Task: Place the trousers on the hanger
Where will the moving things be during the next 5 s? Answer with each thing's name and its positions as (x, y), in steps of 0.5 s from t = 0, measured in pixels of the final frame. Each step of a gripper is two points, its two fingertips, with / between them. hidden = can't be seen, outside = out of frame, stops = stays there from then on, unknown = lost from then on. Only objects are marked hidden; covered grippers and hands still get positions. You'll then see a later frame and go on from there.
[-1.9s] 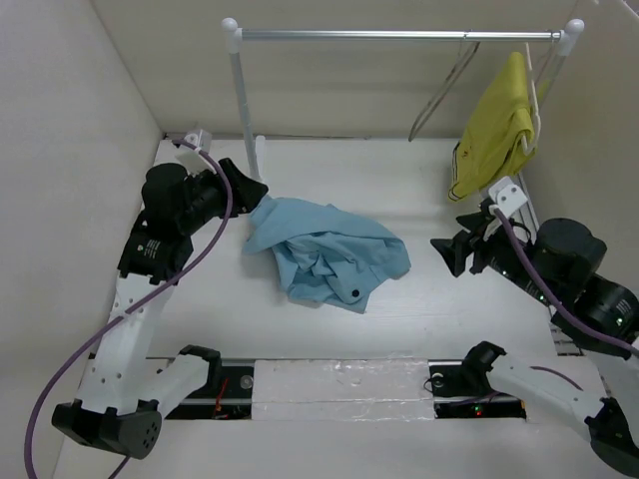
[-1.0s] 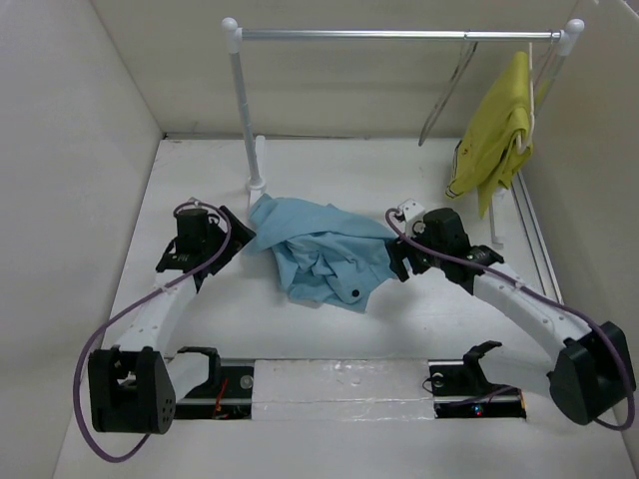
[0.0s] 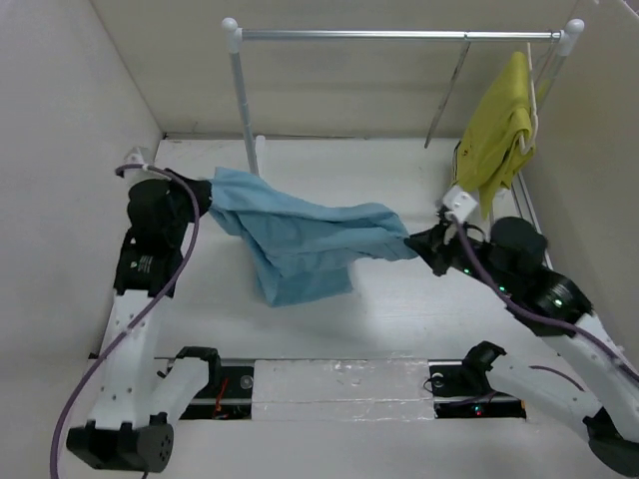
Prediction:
light blue trousers: (303, 235) (300, 244) (313, 272) (319, 285) (319, 285) (325, 280) (334, 277) (345, 275) stops
robot's left gripper: (205, 184)/(207, 182) (140, 135)/(144, 133) (226, 202)/(252, 193) (218, 252)/(242, 240) (214, 269)/(236, 251) (220, 259)/(236, 242) (222, 246)/(229, 237) (223, 243)/(225, 241) (197, 243)/(217, 227) (181, 284)/(195, 264) (173, 260)/(186, 240)
robot's right gripper: (405, 237)/(405, 237) (459, 182)/(459, 182) (443, 216)/(466, 209) (398, 293)/(398, 293) (405, 295)/(426, 289) (442, 291)/(464, 296) (437, 279)/(443, 281) (494, 260)/(494, 260) (463, 253)/(473, 254) (317, 300)/(324, 282) (237, 316)/(240, 297)

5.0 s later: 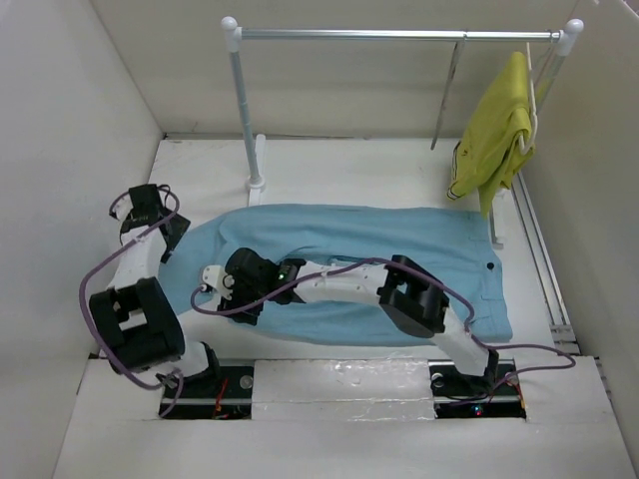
light blue trousers: (342, 274) (349, 270) (354, 266) (354, 267) (354, 267) (349, 262) (347, 260) (347, 260) (348, 260) (348, 256) (339, 260)
robot's left gripper: (169, 252)/(182, 231) (178, 246)/(193, 227) (197, 281)/(212, 261) (183, 276)/(199, 254) (188, 289)/(200, 265) (172, 240)/(184, 221) (165, 225)/(179, 203) (260, 276)/(269, 270) (277, 287)/(280, 285) (237, 214)/(239, 212) (140, 227)/(144, 224)
robot's right gripper: (237, 320)/(239, 301) (260, 298)/(260, 298) (395, 267)/(395, 267) (354, 242)/(354, 242) (263, 277)/(269, 257) (262, 275)/(267, 259) (261, 263)/(261, 263) (324, 234)/(330, 223) (350, 264)/(357, 253) (358, 264)/(364, 253) (363, 274)/(369, 264)

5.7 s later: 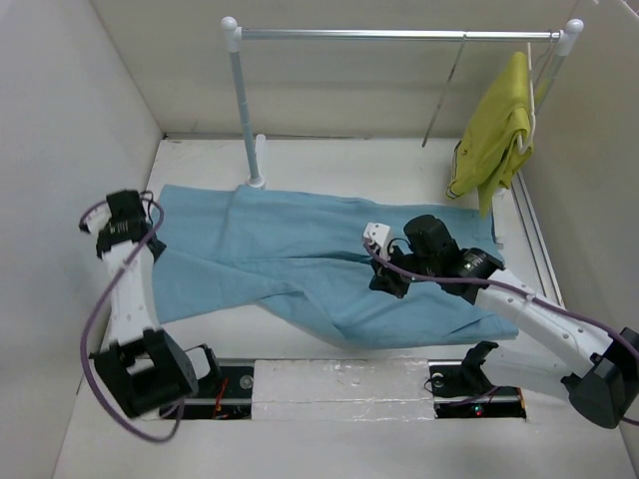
light blue trousers: (326, 266) (326, 266) (326, 266) (326, 266) (327, 269) (328, 270) (329, 270) (329, 268) (334, 255) stops
robot's left gripper: (139, 273)/(150, 259) (166, 309)/(168, 286) (167, 325)/(168, 304) (152, 310)/(152, 307) (150, 260)/(151, 257) (187, 249)/(190, 247) (195, 266)/(198, 264) (189, 262)/(192, 260) (195, 260)/(198, 258) (189, 261)/(192, 259) (188, 263)/(191, 262)
robot's right gripper: (368, 287)/(368, 287) (367, 291)/(368, 287) (369, 288)/(372, 282) (383, 272)/(387, 266) (407, 267)/(407, 267) (463, 280)/(480, 283) (483, 304)/(497, 315) (483, 307)/(495, 314) (502, 260)/(519, 269) (504, 292)/(520, 305) (503, 281)/(521, 293)

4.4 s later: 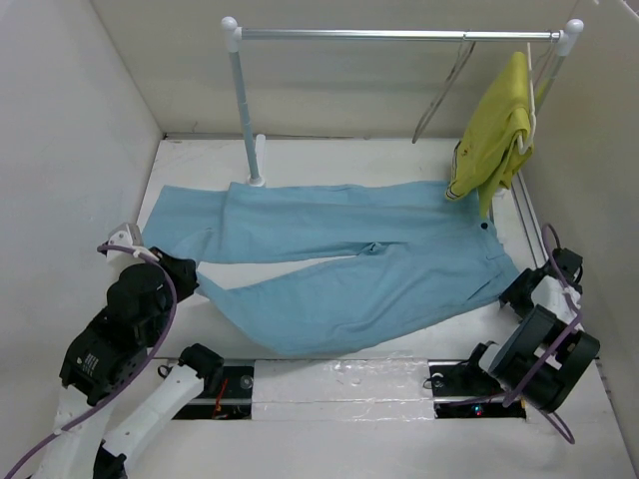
light blue trousers: (334, 255) (335, 255) (335, 254) (348, 260) (358, 271) (358, 264) (349, 248) (348, 242) stops
robot's left gripper: (191, 260)/(194, 258) (188, 263)/(192, 261) (186, 262)/(190, 260) (144, 248)/(147, 245) (163, 259)/(166, 257) (178, 240)/(181, 237) (150, 216)/(153, 213) (169, 197)/(171, 195) (162, 195)/(185, 176) (176, 246)/(178, 242) (184, 238)/(189, 233)
robot's right gripper: (503, 303)/(519, 317) (502, 287)/(519, 299) (511, 283)/(511, 283) (555, 285)/(555, 285) (571, 289)/(571, 289) (556, 252)/(556, 252) (532, 227)/(532, 227) (516, 209)/(516, 209) (512, 203)/(530, 207) (472, 223)/(472, 223) (432, 249)/(432, 249)

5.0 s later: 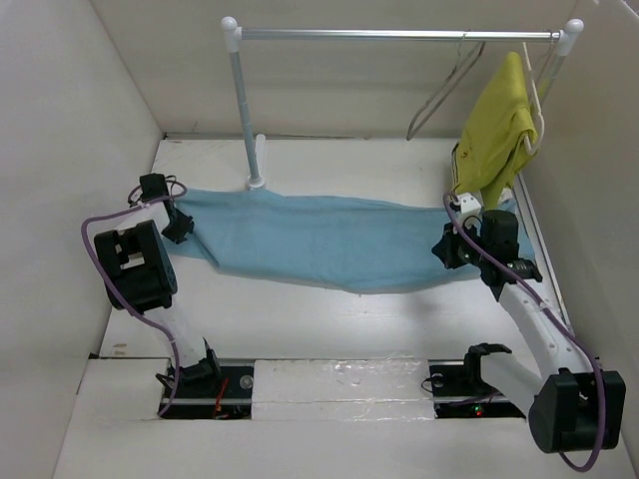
light blue trousers: (348, 241) (348, 241) (348, 241) (348, 240) (347, 238) (342, 241) (342, 241) (338, 242) (316, 251) stops
robot's left gripper: (185, 238)/(189, 232) (190, 232)/(195, 226) (193, 228)/(197, 223) (187, 224)/(189, 222) (155, 247)/(156, 245) (153, 261)/(165, 237) (207, 235)/(223, 218) (187, 247)/(199, 229) (181, 262)/(194, 243) (267, 237)/(287, 227) (262, 251)/(281, 242)
robot's right gripper: (431, 248)/(431, 248) (409, 254)/(409, 254) (399, 258)/(399, 258) (397, 254)/(397, 254) (397, 255)/(397, 255) (412, 261)/(427, 252) (443, 278)/(463, 282) (462, 287)/(462, 287) (459, 269)/(482, 274) (470, 274)/(471, 274) (479, 262)/(498, 273)

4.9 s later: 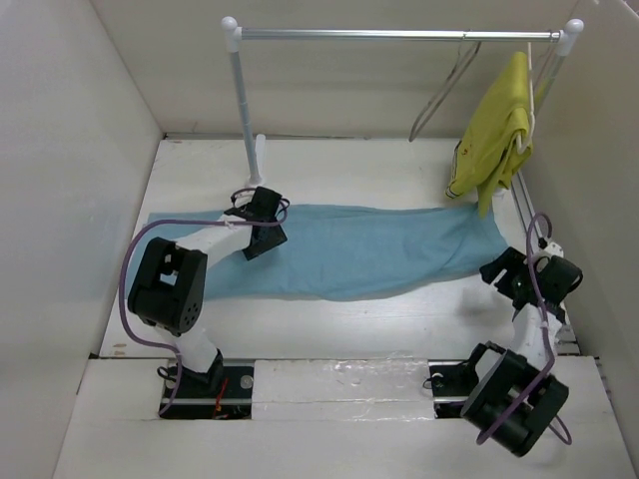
light blue trousers: (316, 251) (316, 251) (338, 266) (337, 266) (329, 263) (335, 257) (363, 259) (337, 261) (310, 274) (299, 284) (299, 286)
robot's left gripper: (259, 253)/(278, 243) (311, 240)/(330, 236) (291, 265)/(308, 262) (311, 260)/(323, 259) (321, 281)/(323, 281) (342, 300)/(345, 301) (399, 308)/(401, 309) (291, 219)/(294, 218) (168, 171)/(173, 164) (227, 249)/(242, 238) (229, 267)/(240, 256)
robot's right gripper: (481, 267)/(499, 277) (477, 263)/(477, 263) (501, 291)/(515, 300) (501, 289)/(516, 302) (493, 260)/(493, 260) (485, 199)/(485, 199) (493, 174)/(493, 174) (386, 186)/(386, 186) (231, 246)/(236, 238) (296, 277)/(296, 277) (363, 320)/(363, 320)

